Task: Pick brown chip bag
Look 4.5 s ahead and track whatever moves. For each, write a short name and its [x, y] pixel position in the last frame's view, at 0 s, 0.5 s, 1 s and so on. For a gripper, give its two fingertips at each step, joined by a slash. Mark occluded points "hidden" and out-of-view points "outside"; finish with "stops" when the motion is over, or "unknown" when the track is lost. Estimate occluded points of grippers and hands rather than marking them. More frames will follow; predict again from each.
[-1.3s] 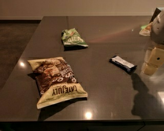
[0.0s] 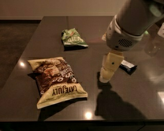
brown chip bag: [57, 81] [57, 81] [57, 81] [57, 81] [57, 81] [57, 80] [59, 76] [61, 72] [61, 63] [58, 55]
robot gripper: [104, 81]/[102, 39] [87, 92]/[86, 49] [74, 98]/[73, 56] [66, 100]/[66, 62] [65, 98]/[65, 67] [64, 95]/[64, 73] [65, 85]/[65, 74] [65, 75]/[65, 70] [65, 63]/[65, 58] [63, 52]/[64, 48]

